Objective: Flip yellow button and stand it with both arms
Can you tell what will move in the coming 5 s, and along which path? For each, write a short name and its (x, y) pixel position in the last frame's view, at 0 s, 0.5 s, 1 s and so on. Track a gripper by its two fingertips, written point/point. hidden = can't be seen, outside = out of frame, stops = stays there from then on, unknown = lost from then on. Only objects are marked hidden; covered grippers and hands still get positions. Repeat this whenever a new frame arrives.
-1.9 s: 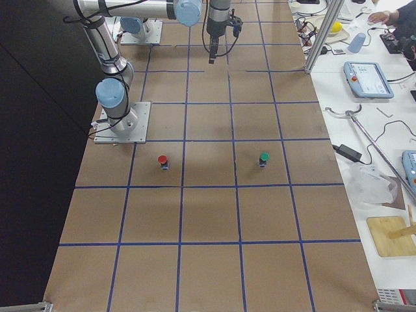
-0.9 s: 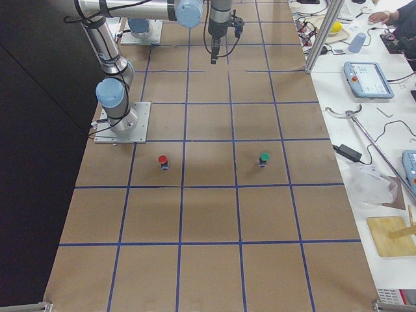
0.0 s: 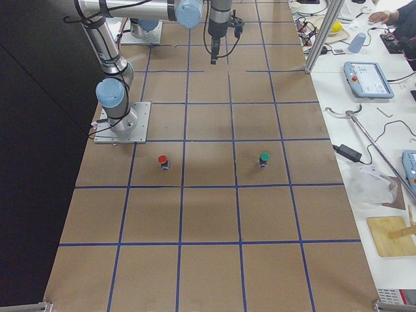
robot's left gripper: outside (224, 3)/(219, 8) (222, 6)/(217, 11) (222, 5)/(218, 10) (222, 6)/(218, 10) (224, 4)/(221, 7) (225, 4)/(223, 5) (221, 8)/(220, 6) (217, 2)/outside stops
robot's right gripper: (214, 51)/(213, 64) (214, 50)/(213, 63) (215, 54)/(214, 67) (218, 58)/(217, 71) (219, 59)/(219, 72) (220, 60)/(219, 73) (222, 60)/(221, 73) (231, 57)/(224, 71) (245, 39)/(231, 53) (243, 23)/(226, 33) (240, 13)/(223, 23)

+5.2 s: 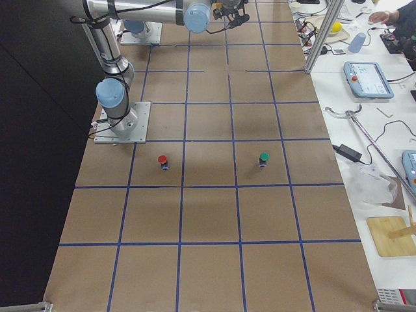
yellow push button: (218, 11) (212, 9) (208, 7) (205, 6) (206, 8) (209, 11) (212, 15) (212, 55) (212, 98) (214, 128) (217, 151)
robot's left gripper: (218, 4)/outside (218, 3)/outside (218, 3)/outside (218, 2)/outside (218, 3)/outside (217, 6)/outside (215, 7)/outside (218, 6)/outside (220, 9)/(224, 4) outside/(224, 4) outside
robot's right gripper: (239, 9)/(221, 18) (235, 5)/(216, 13) (229, 3)/(211, 10) (225, 4)/(209, 10) (221, 5)/(212, 9) (221, 6)/(213, 9) (226, 12)/(218, 16) (229, 46)/(223, 52) (220, 94)/(218, 102) (221, 132)/(224, 139) (221, 146)/(226, 151)

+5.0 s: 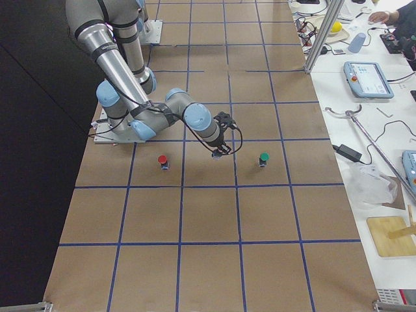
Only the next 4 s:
robot's right gripper: (221, 146)/(227, 151) (219, 147)/(226, 151) (214, 151)/(221, 154) (213, 151)/(220, 154) (213, 151)/(220, 154) (210, 148)/(224, 156) (216, 138)/(227, 154) (218, 115)/(221, 132) (207, 81)/(201, 95)

